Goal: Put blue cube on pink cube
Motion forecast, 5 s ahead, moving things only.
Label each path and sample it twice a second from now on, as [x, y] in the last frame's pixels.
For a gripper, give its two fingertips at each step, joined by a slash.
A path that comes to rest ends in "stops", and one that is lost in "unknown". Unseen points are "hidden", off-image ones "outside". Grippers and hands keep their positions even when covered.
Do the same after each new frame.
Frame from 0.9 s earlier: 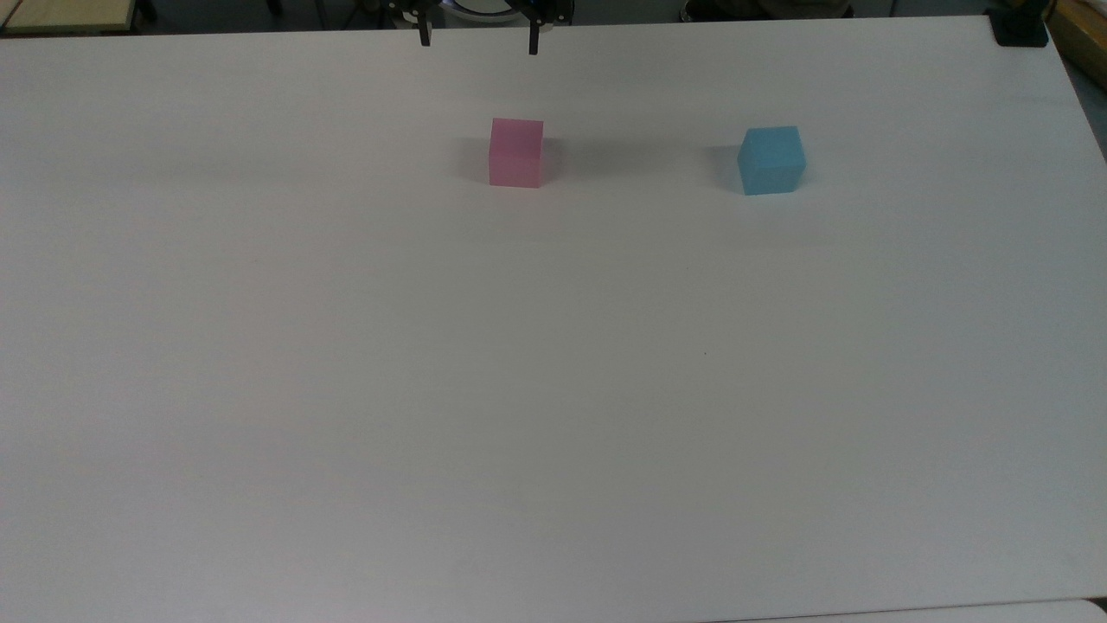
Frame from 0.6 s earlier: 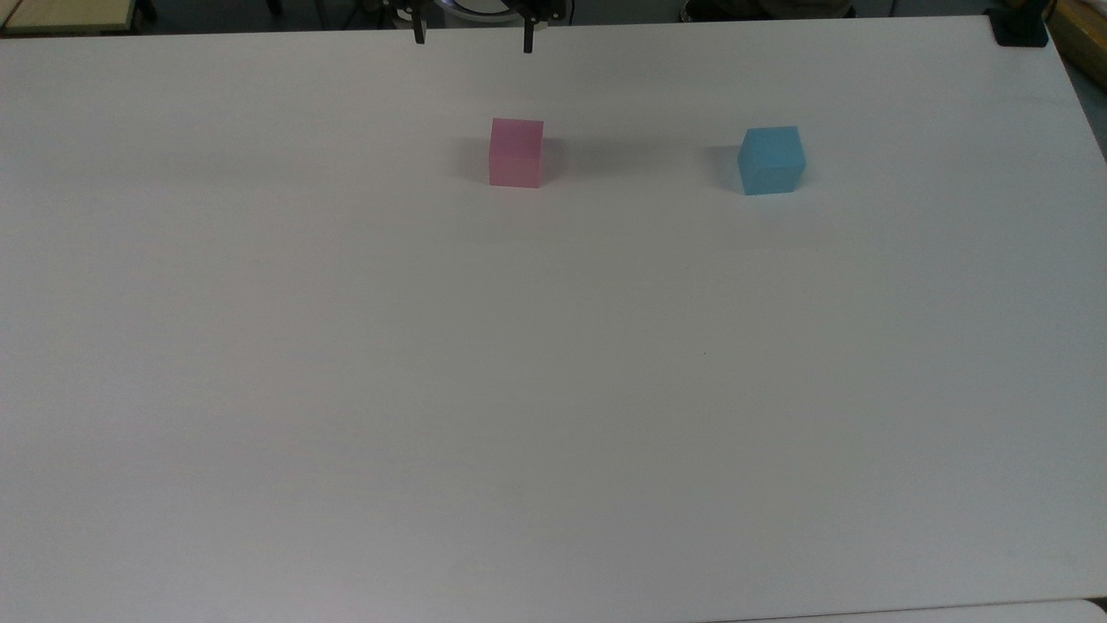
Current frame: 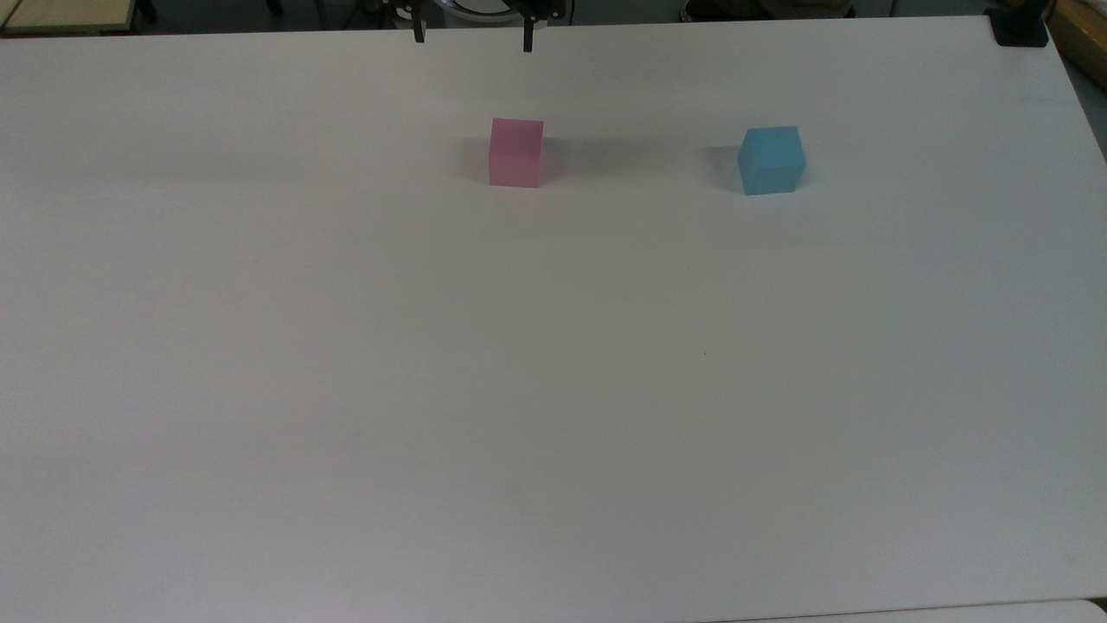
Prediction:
blue cube: [771, 159] [771, 159] [771, 159] [771, 159] [771, 159] [771, 159] [771, 159] [775, 161] [782, 148] [797, 53] [780, 32]
gripper: [425, 46]/[522, 55] [522, 35]/[619, 36] outside [796, 18]/[882, 9] [770, 112]/[846, 106] [741, 149]/[810, 146] [747, 160]/[813, 157] [751, 171]/[795, 170] [755, 165]/[800, 164] [767, 58]/[819, 59] [746, 43]/[801, 44]

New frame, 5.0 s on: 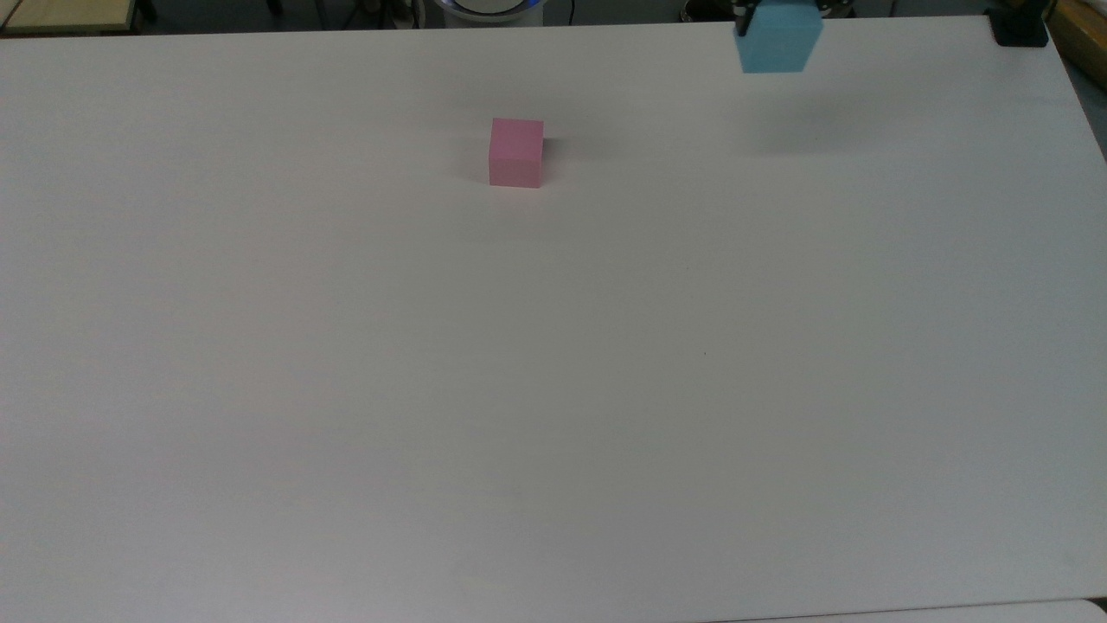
blue cube: [778, 31] [639, 46] [549, 50] [520, 89] [509, 107] [509, 111] [508, 116] stops
gripper: [742, 42]/[796, 43] [598, 57]/[657, 59] [516, 54]/[574, 60] [498, 95]/[550, 101] [488, 112]/[537, 118] [487, 117]/[536, 121] [489, 122]/[537, 127] [478, 118]/[548, 126] [477, 116]/[547, 125] [453, 55]/[531, 67] [436, 6]/[527, 17]

